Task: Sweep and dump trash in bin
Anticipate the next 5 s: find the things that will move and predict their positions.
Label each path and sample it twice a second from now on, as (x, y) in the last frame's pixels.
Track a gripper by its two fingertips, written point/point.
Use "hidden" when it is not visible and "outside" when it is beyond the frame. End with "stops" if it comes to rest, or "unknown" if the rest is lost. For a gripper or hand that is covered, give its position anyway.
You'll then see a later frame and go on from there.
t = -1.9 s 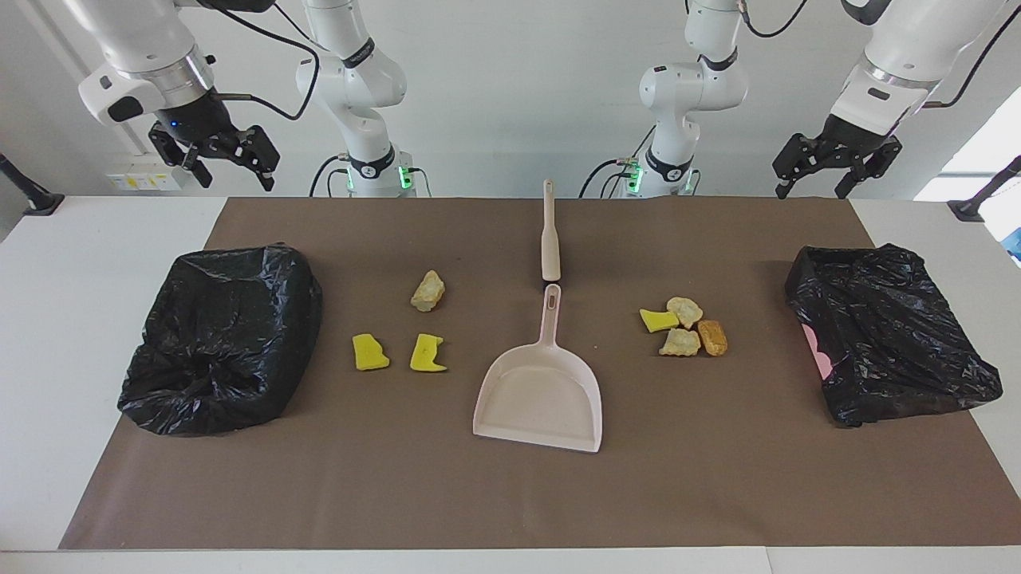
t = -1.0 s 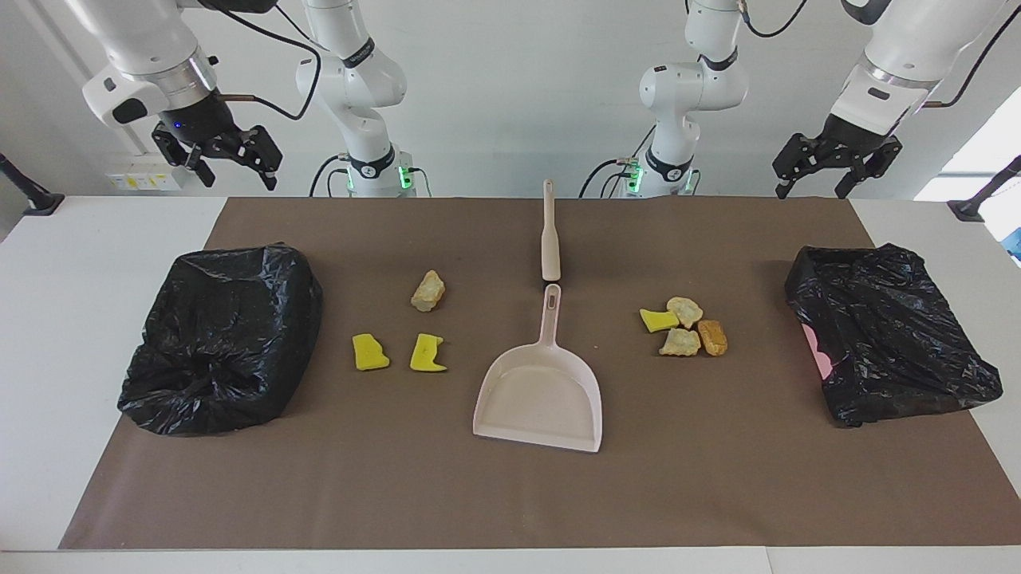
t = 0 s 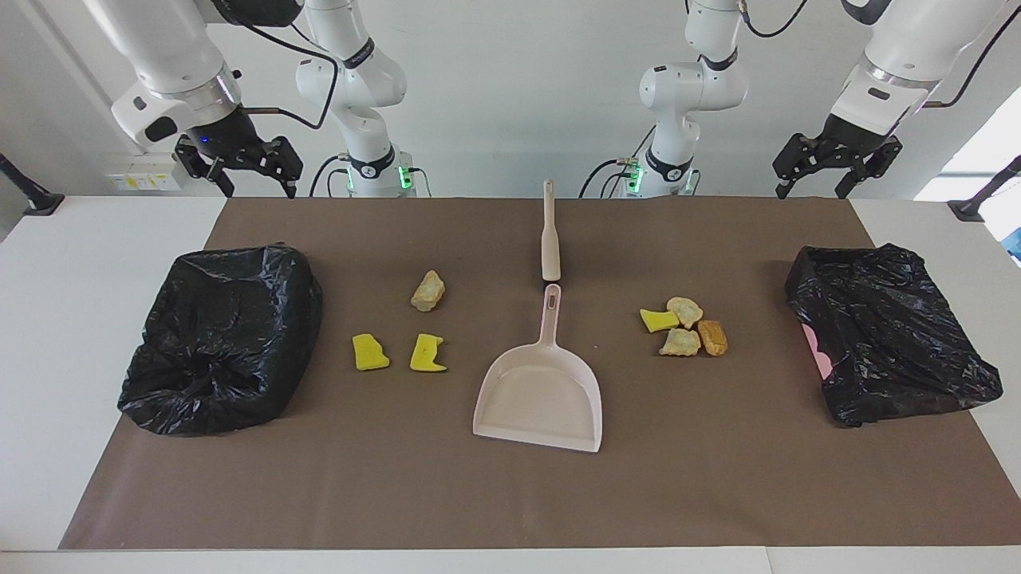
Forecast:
pink dustpan: (539, 387) (539, 387) (539, 387) (539, 387) (539, 387) (539, 387) (539, 387) (533, 387) (518, 374) (496, 353) (475, 333)
robot's left gripper: (784, 195)/(839, 194) (784, 195)/(839, 194) (784, 195)/(839, 194) (784, 195)/(839, 194) (739, 189)/(795, 193) (703, 169)/(753, 175) (706, 174)/(755, 180) (689, 180)/(737, 185) (616, 191)/(661, 195) (552, 201)/(592, 204) (532, 203)/(569, 207)
robot's right gripper: (233, 193)/(290, 194) (277, 238)/(334, 236) (330, 284)/(382, 285) (401, 311)/(450, 315) (483, 313)/(528, 323) (532, 319)/(575, 330) (540, 326)/(564, 333) (542, 326)/(558, 330) (511, 306)/(528, 307) (444, 295)/(461, 289) (418, 291)/(430, 280)

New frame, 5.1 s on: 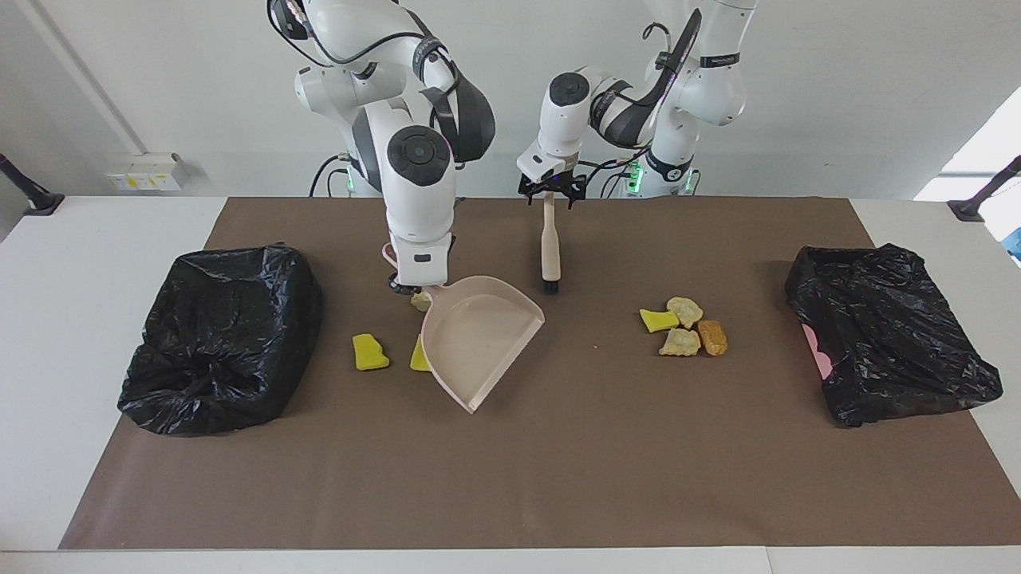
pink dustpan: (472, 330) (474, 315) (475, 315) (489, 310) (511, 304) (519, 303) (522, 305) (531, 306) stops
beige hand brush: (550, 242) (549, 244) (566, 253) (644, 269) (745, 292) (766, 325) (710, 330) (638, 306) (595, 288) (694, 266) (691, 259)
yellow sponge wedge: (657, 320) (657, 320) (657, 320) (657, 320) (657, 320) (657, 320) (645, 317) (596, 298) (543, 283) stops
pale croissant piece: (684, 311) (684, 311) (684, 311) (684, 311) (684, 311) (684, 311) (679, 307) (666, 298) stops
pale croissant piece: (680, 343) (680, 343) (680, 343) (680, 343) (680, 343) (678, 343) (662, 341) (605, 334) (563, 318) stops
orange-brown bread piece: (712, 336) (712, 336) (712, 336) (712, 336) (712, 336) (709, 336) (689, 332) (620, 307) (567, 285) stops
robot's left gripper: (529, 202)/(566, 206) (538, 211)/(554, 212) (551, 218)/(562, 219) (621, 223)/(633, 223) (721, 249)/(733, 249) (754, 286)/(766, 287) (707, 291)/(719, 292) (641, 270)/(652, 271) (591, 250)/(602, 253) (672, 223)/(683, 222) (680, 212)/(690, 208)
robot's right gripper: (416, 290)/(428, 278) (416, 287)/(423, 274) (415, 288)/(423, 275) (429, 297)/(434, 284) (459, 296)/(461, 283) (466, 298)/(467, 286) (471, 299)/(472, 286) (480, 301)/(482, 289) stops

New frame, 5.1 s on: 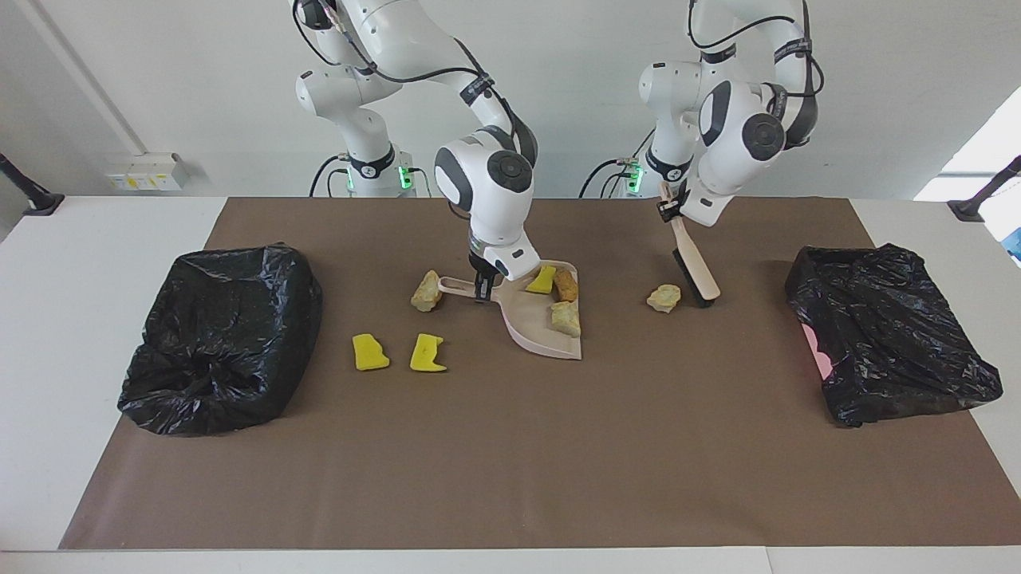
pink dustpan: (533, 306) (533, 306) (530, 306) (523, 308) (514, 314) (468, 310) (421, 305) (370, 301) (292, 294) (216, 284) (168, 283)
beige hand brush: (691, 257) (636, 275) (586, 276) (564, 265) (604, 257) (584, 251) (563, 244) (545, 240) (539, 244) (533, 247) (528, 246)
yellow sponge wedge: (541, 282) (541, 282) (539, 281) (526, 282) (520, 290) (476, 284) (432, 278) (384, 272) (311, 264) (238, 256) (193, 256)
pale croissant piece: (664, 297) (621, 313) (576, 319) (566, 319) (559, 328) (518, 322) (476, 316) (429, 311) (351, 306) (280, 303) (244, 317)
pale croissant piece: (565, 317) (565, 317) (547, 317) (541, 319) (531, 327) (488, 323) (443, 319) (394, 315) (314, 308) (239, 300) (200, 301)
orange-brown bread piece: (565, 284) (565, 284) (562, 284) (550, 286) (544, 295) (502, 288) (459, 280) (413, 274) (340, 267) (268, 261) (223, 264)
robot's left gripper: (666, 219)/(676, 216) (618, 240)/(628, 239) (580, 237)/(591, 239) (565, 231)/(576, 234) (599, 216)/(611, 218) (601, 206)/(612, 206) (553, 199)/(564, 199) (531, 206)/(541, 206) (524, 212)/(535, 212) (522, 214)/(533, 214) (517, 220)/(553, 218)
robot's right gripper: (480, 301)/(481, 289) (478, 302)/(480, 290) (477, 303)/(479, 291) (470, 302)/(471, 290) (459, 307)/(462, 295) (437, 311)/(441, 298) (382, 312)/(386, 298) (300, 305)/(304, 289) (215, 291)/(223, 275) (131, 275)/(141, 260) (79, 266)/(89, 251)

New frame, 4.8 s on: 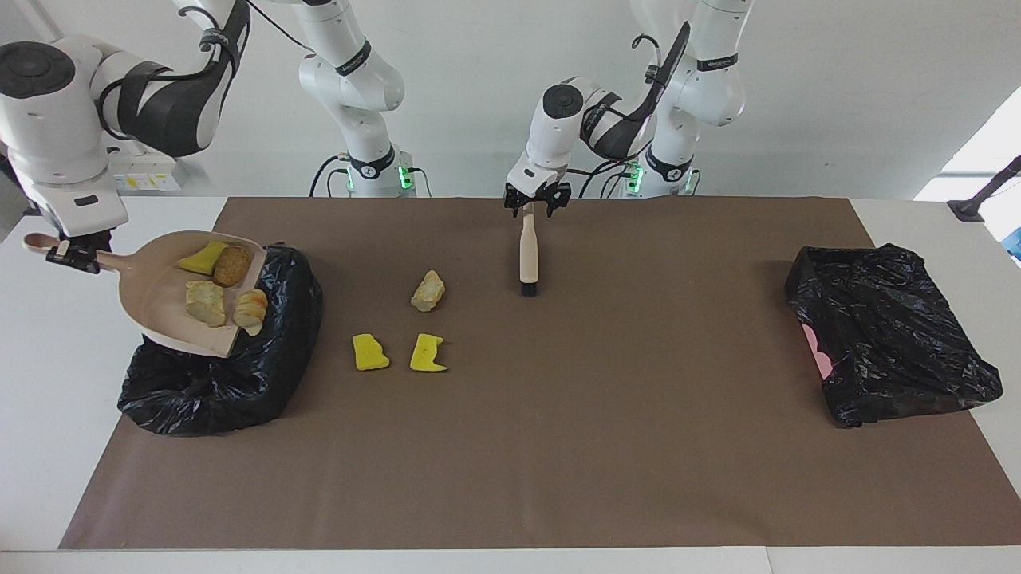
pink dustpan: (179, 285) (149, 277) (142, 277) (139, 273) (168, 275) (233, 285) (319, 309) (399, 324) (451, 327) (504, 335) (530, 367)
yellow sponge wedge: (203, 258) (179, 252) (197, 256) (210, 278) hidden (215, 287) stops
pale croissant piece: (250, 311) (231, 328) stops
pale croissant piece: (206, 303) (189, 298) (196, 300) (234, 321) (250, 330) hidden (250, 330) stops
orange-brown bread piece: (233, 265) (211, 264) (252, 291) (259, 308) (262, 316) hidden (262, 316) stops
robot's left gripper: (514, 215)/(544, 214) (552, 245)/(589, 238) (634, 261)/(673, 252) (703, 264)/(744, 260) (747, 243)/(793, 242) (773, 204)/(824, 204) (788, 178)/(843, 178) (784, 174)/(840, 174) stops
robot's right gripper: (93, 270)/(104, 255) (61, 248)/(72, 233) (58, 237)/(69, 222) (51, 230)/(62, 216) (77, 238)/(88, 224) (153, 261)/(163, 248) (249, 290)/(259, 276) (336, 285)/(349, 274) (406, 275)/(421, 268) (484, 275)/(500, 272) (519, 310)/(535, 310)

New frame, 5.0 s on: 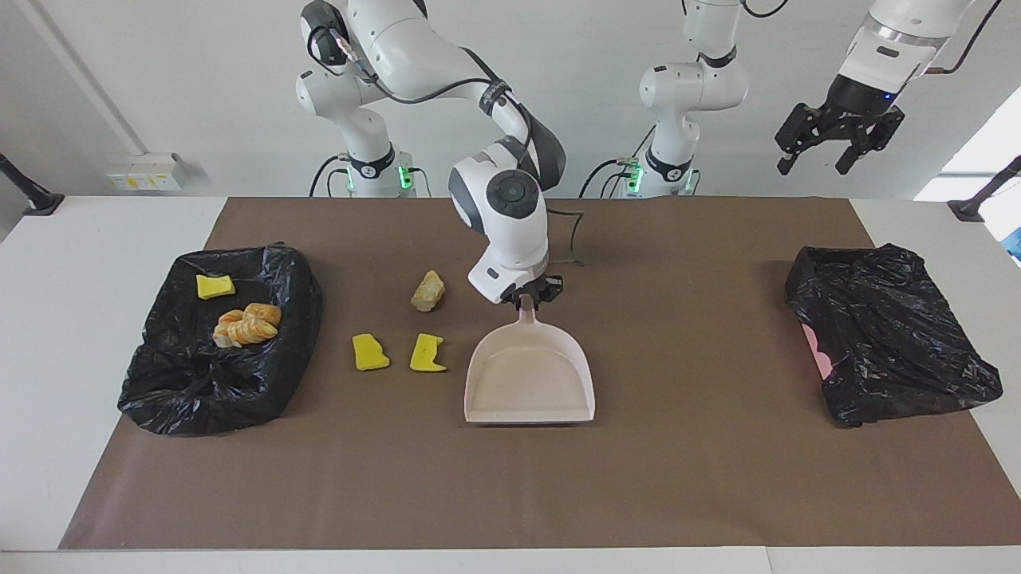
pink dustpan: (530, 367) (525, 381) (525, 382) (525, 383) (525, 383) (525, 383) (525, 383) (525, 383) (544, 387) (577, 384) (588, 358)
beige hand brush: hidden hidden (528, 246) (528, 246) (528, 246) (528, 246) (528, 246) (528, 246) (512, 246) (459, 253) (373, 277)
robot's left gripper: (786, 171)/(841, 170) (784, 172)/(838, 171) (798, 217)/(852, 214) (735, 295)/(786, 291) (617, 320)/(666, 319) (534, 322)/(581, 325) (516, 313)/(560, 317) (514, 315)/(549, 318) (536, 315)/(551, 318) (606, 317)/(621, 324) (646, 307)/(658, 318)
robot's right gripper: (519, 309)/(535, 308) (516, 322)/(541, 322) (499, 286)/(545, 287) (501, 227)/(545, 226) (493, 211)/(533, 210) (506, 214)/(543, 210) (510, 214)/(539, 213) (518, 216)/(531, 215) (519, 213)/(529, 213) (461, 205)/(472, 206) (382, 233)/(393, 235)

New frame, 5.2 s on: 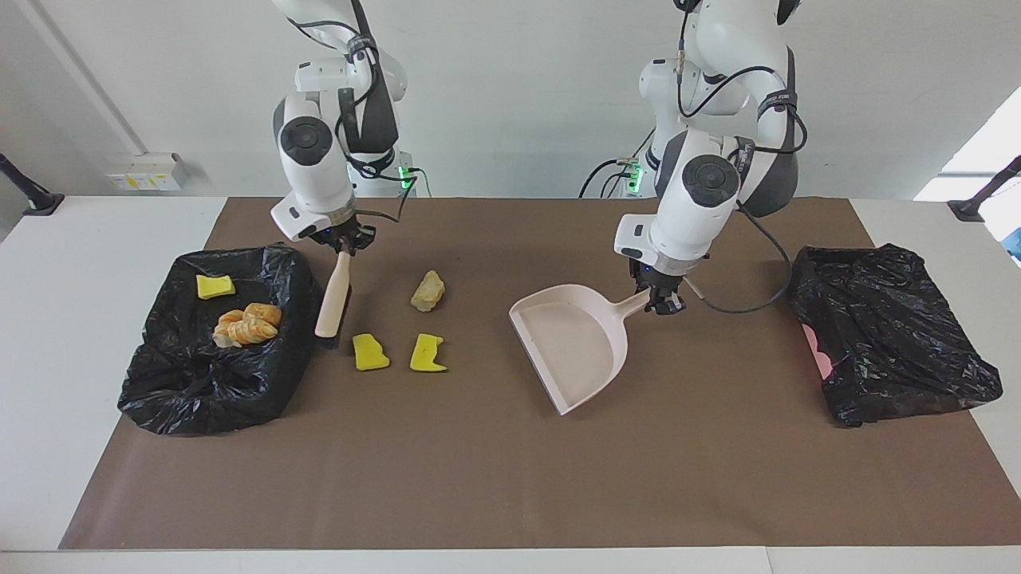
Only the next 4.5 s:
pink dustpan: (577, 338) (550, 306) (557, 309) (560, 311) (559, 312) (555, 306) (555, 306) (557, 306) (566, 313) (581, 326)
beige hand brush: (335, 292) (350, 308) (446, 304) (505, 277) (485, 253) (435, 233) (434, 233) (477, 253) (499, 257) (495, 246)
pale croissant piece: (428, 292) (429, 291) (446, 282) (456, 271) (456, 271) (456, 271) (461, 272) (490, 277) (525, 289) (553, 303)
yellow sponge chunk: (370, 352) (380, 352) (471, 349) (533, 327) (534, 326) (530, 319) (530, 319) (532, 319) (544, 326) (565, 338)
notched yellow sponge piece: (426, 354) (433, 353) (497, 341) (555, 333) (556, 334) (550, 328) (550, 328) (552, 328) (567, 335) (591, 348)
robot's left gripper: (640, 297)/(649, 309) (610, 276)/(616, 288) (616, 277)/(622, 289) (613, 275)/(621, 286) (613, 277)/(620, 288) (614, 278)/(620, 289) (615, 278)/(620, 289) (615, 278)/(621, 289) (616, 277)/(623, 287) (628, 282)/(638, 292)
robot's right gripper: (344, 250)/(355, 251) (347, 270)/(358, 271) (429, 270)/(439, 268) (485, 244)/(495, 240) (465, 212)/(476, 209) (435, 190)/(446, 191) (436, 192)/(445, 195) (477, 221)/(487, 222) (509, 230)/(520, 229) (489, 210)/(499, 208)

